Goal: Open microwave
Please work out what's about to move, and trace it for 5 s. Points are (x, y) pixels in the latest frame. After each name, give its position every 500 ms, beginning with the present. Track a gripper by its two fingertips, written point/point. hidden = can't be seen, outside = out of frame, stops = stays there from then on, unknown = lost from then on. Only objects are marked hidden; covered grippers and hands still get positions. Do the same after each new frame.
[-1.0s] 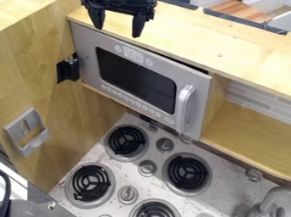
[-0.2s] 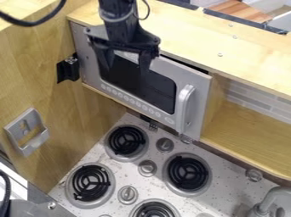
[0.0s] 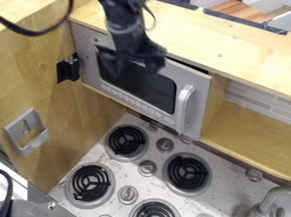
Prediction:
silver microwave door: (139, 80) (139, 80) (139, 80) (139, 80) (137, 82) (133, 86) (129, 89) (126, 92) stops
black robot gripper: (115, 76)/(149, 84) (142, 92)/(174, 104) (156, 94)/(185, 107) (164, 97)/(190, 109) (163, 104)/(184, 113) (155, 112)/(172, 121) (146, 121)/(160, 130) (136, 125)/(153, 135) (124, 126)/(150, 139) (127, 114)/(158, 129) (139, 93)/(174, 109)

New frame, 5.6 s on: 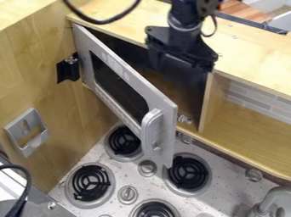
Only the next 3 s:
silver microwave door: (125, 93) (121, 95) (109, 101) (88, 111) (69, 115) (61, 116) (60, 116)
black robot gripper: (155, 68)/(193, 85) (158, 92)/(192, 106) (137, 109)/(171, 120) (103, 118)/(138, 125) (78, 118)/(114, 121) (65, 113)/(102, 114) (64, 111)/(101, 112)

